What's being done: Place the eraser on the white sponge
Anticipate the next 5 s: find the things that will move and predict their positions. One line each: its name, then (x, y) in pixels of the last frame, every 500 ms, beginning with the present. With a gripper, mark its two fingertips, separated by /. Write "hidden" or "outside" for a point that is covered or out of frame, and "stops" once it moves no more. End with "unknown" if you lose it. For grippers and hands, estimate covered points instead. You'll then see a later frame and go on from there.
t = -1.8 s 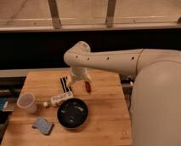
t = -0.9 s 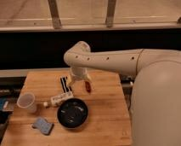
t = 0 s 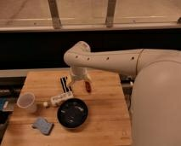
robot's right gripper: (69, 87)/(88, 82) (69, 86)/(88, 81) (62, 83)/(77, 71) (60, 78)/(74, 66) (61, 78)/(75, 67) (61, 78)/(75, 68) (61, 80)/(74, 71) (59, 83)/(74, 77) (57, 86)/(71, 80) (59, 88)/(70, 83) (64, 86)/(68, 84)

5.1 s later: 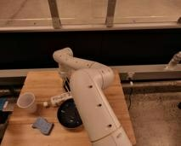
black and white striped eraser: (69, 84) (72, 80) (72, 70) (66, 75) (59, 82) (59, 82) (55, 87) (45, 92) (45, 99) (45, 105) (43, 112)
robot's right gripper: (65, 85)/(67, 84) (69, 77)/(70, 77) (69, 67)/(70, 67) (63, 72)/(64, 71) (54, 78)/(55, 77) (54, 78)/(55, 77) (50, 84)/(51, 83) (38, 89)/(39, 88) (33, 97)/(34, 96) (39, 105)/(40, 104) (39, 106)/(40, 104)

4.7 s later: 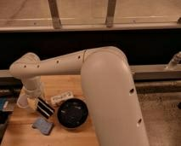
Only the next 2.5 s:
black and white striped eraser: (45, 108) (43, 115) (41, 121) (43, 122) (44, 122) (46, 123)
robot's right gripper: (39, 105)/(40, 104) (38, 108)/(39, 107) (34, 118)/(35, 117) (36, 121)/(37, 120) (34, 126)/(45, 116) (32, 127)/(47, 113)

